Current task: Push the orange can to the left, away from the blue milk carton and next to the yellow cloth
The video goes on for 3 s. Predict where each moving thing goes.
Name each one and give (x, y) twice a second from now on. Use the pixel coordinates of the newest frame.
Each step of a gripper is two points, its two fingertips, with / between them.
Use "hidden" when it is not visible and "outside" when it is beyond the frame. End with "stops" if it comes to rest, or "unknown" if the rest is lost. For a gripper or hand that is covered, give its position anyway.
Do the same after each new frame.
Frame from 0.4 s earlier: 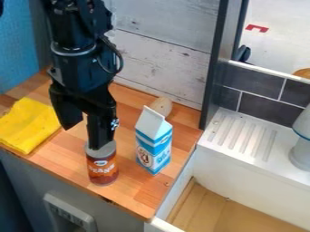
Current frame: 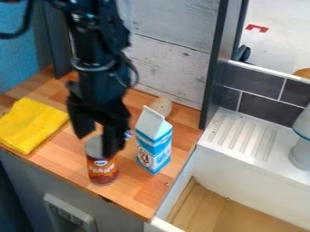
orange beans can: (102, 161) (102, 161) (102, 161) (100, 159) (78, 146) (66, 139) (63, 138)
black robot gripper: (84, 137)/(109, 157) (94, 151)/(118, 174) (104, 166)/(127, 191) (107, 176)/(130, 202) (83, 164)/(107, 187) (62, 155)/(87, 175) (82, 133)/(107, 151)

